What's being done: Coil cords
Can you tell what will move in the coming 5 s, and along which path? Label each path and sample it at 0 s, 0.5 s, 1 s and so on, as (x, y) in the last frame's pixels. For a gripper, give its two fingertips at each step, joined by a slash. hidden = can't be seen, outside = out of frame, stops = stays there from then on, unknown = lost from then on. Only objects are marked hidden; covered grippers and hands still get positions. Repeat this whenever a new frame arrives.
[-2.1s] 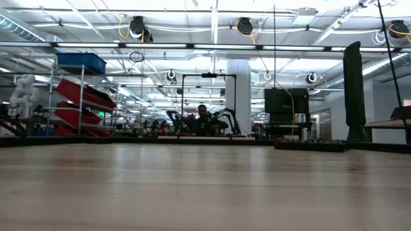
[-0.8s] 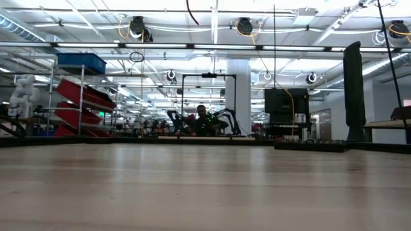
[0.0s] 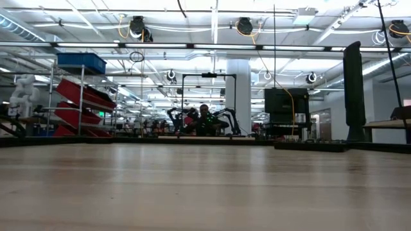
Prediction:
red and black cord: (181, 8) hidden hidden hidden hidden hidden hidden hidden (192, 9) (201, 13) (214, 18)
robot's left gripper: outside outside outside outside outside outside outside outside outside outside (215, 4)/(215, 4)

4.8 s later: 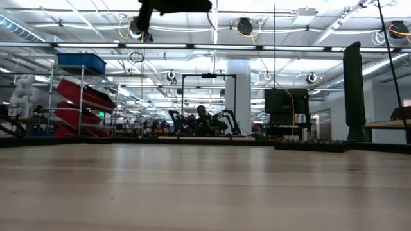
black wire spool: hidden hidden (204, 3) (203, 7) (199, 10) (197, 11) (197, 12) (198, 16) (198, 15) (197, 8) (195, 4)
red and black cord: (209, 18) (221, 12) (222, 6) (211, 9) (209, 12) (208, 13) (208, 14) (206, 18) (202, 19) (199, 16) (196, 11)
robot's left gripper: (209, 6)/(209, 6) outside outside outside outside outside outside outside outside outside outside
robot's right gripper: outside outside outside outside outside (208, 1)/(208, 1) (208, 3)/(208, 3) (208, 6)/(208, 6) (206, 6)/(206, 6) outside outside

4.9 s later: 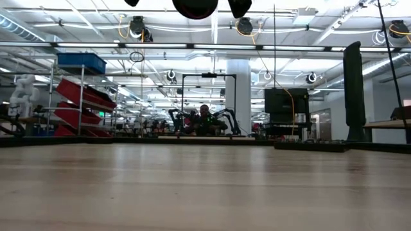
red and black cord: (196, 10) (195, 13) (193, 15) (182, 13) (186, 14) (190, 14) (191, 15) (192, 14) (189, 13) (185, 12) (180, 11)
robot's left gripper: outside outside (153, 7)/outside (156, 16)/(154, 9) (152, 23)/(152, 18) outside outside outside outside/(159, 6) outside/(161, 4) (164, 1)/(163, 2)

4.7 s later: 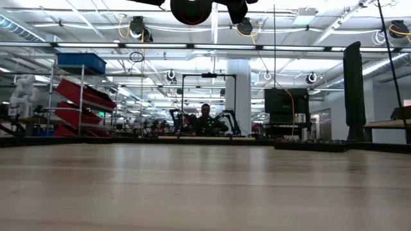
black wire spool: (191, 6) (190, 5) (190, 4) (189, 3) (189, 2) (189, 1) (189, 2) (188, 3) (183, 4) (185, 8) (190, 13)
red and black cord: (185, 12) (176, 10) (168, 8) (161, 6) (163, 7) (165, 8) (162, 7) (160, 7) (155, 8) (159, 10) (164, 14)
robot's left gripper: (165, 0)/(162, 4) (164, 1)/(163, 1) outside outside outside outside outside outside outside outside (178, 15)/(178, 15)

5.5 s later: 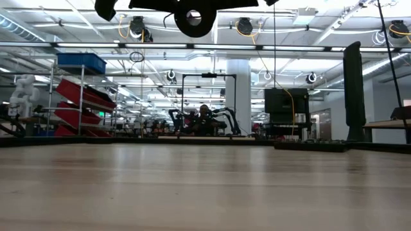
black wire spool: (195, 17) (200, 11) (207, 2) (208, 0) hidden hidden hidden hidden hidden hidden hidden
red and black cord: (168, 17) hidden hidden (158, 23) (165, 25) (174, 26) (175, 25) (178, 16) (179, 20) (179, 29) (178, 29)
robot's left gripper: (182, 9)/(182, 9) (184, 5)/(183, 5) outside outside outside (167, 8)/(172, 4) (186, 23)/(192, 19) outside outside (174, 10)/(183, 7) (173, 7)/(182, 4)
robot's right gripper: (211, 7)/(212, 6) (210, 6)/(210, 6) outside outside outside outside outside outside outside stops

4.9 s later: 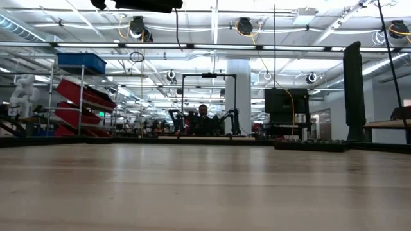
black wire spool: hidden hidden hidden hidden (204, 6) (202, 11) (199, 13) (194, 11) (192, 12) (195, 16) (189, 41)
red and black cord: (177, 28) (184, 34) (192, 39) (201, 39) (211, 31) (218, 21) (213, 13) (194, 10) (179, 11) (166, 17) (168, 39)
robot's left gripper: (173, 7)/(182, 4) (174, 7)/(178, 6) (185, 21)/(185, 21) (207, 26)/(207, 26) (218, 16)/(218, 16) (225, 7)/(225, 7) outside outside outside outside (162, 30)/(162, 30)
robot's right gripper: outside outside outside outside outside (218, 1)/(218, 1) (216, 8)/(216, 8) (210, 4)/(210, 4) (209, 8)/(209, 8) (209, 0)/(209, 0) (199, 25)/(199, 25)

